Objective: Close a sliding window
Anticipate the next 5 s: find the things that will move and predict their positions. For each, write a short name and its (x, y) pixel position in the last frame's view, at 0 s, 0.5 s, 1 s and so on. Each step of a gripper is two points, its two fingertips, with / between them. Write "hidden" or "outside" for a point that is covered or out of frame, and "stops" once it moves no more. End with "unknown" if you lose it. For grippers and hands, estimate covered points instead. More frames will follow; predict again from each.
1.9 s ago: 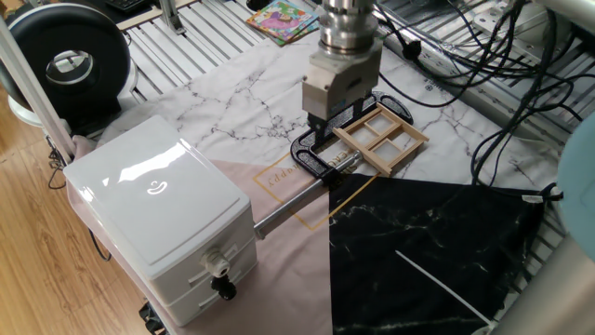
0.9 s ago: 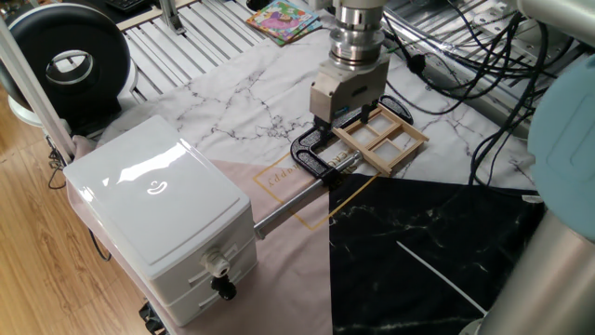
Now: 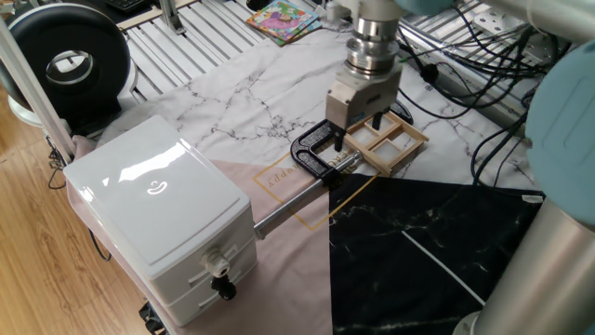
gripper: (352, 139)/(367, 131) (362, 146)/(376, 138) (359, 151)/(380, 140) (365, 155)/(385, 144) (367, 157)/(387, 147) (368, 158)/(388, 147) (370, 158)/(390, 147) (372, 158)/(391, 146) (375, 157)/(394, 144) (364, 152)/(389, 134) (349, 146)/(377, 132)

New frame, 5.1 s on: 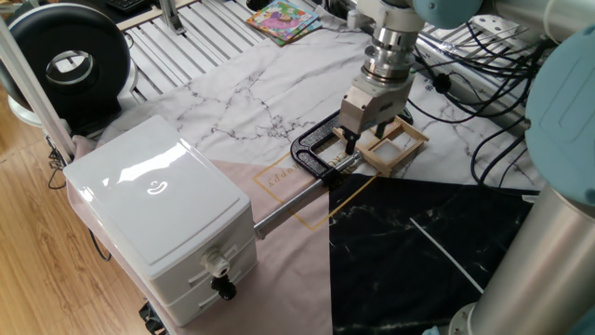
gripper: (347, 149)/(381, 133) (349, 153)/(383, 139) (353, 155)/(387, 141) (359, 158)/(392, 144) (365, 158)/(392, 146) (367, 158)/(394, 145) (369, 157)/(395, 143) (370, 158)/(396, 141) (360, 156)/(389, 138) (349, 152)/(379, 136) (343, 153)/(374, 140)

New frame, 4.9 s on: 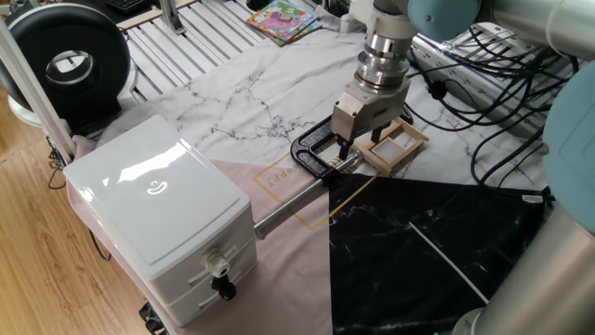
gripper: (345, 153)/(375, 139) (344, 156)/(373, 143) (347, 162)/(376, 149) (349, 163)/(377, 151) (350, 165)/(378, 153) (351, 166)/(379, 154) (351, 167)/(380, 152) (349, 167)/(378, 150) (350, 169)/(378, 152) (353, 169)/(381, 153) (357, 167)/(384, 149)

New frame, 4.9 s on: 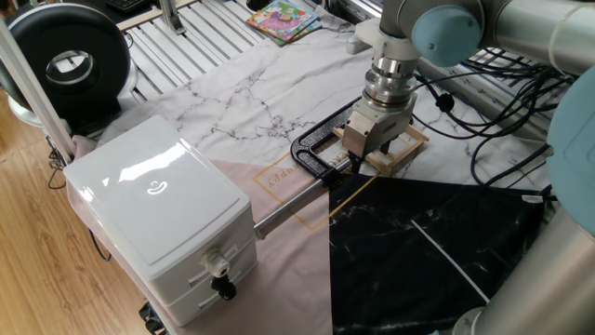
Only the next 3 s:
gripper: (357, 167)/(384, 149) (362, 164)/(389, 145) (363, 161)/(390, 140) (358, 160)/(385, 140) (352, 152)/(381, 134) (360, 101)/(368, 97) (342, 74)/(345, 73)

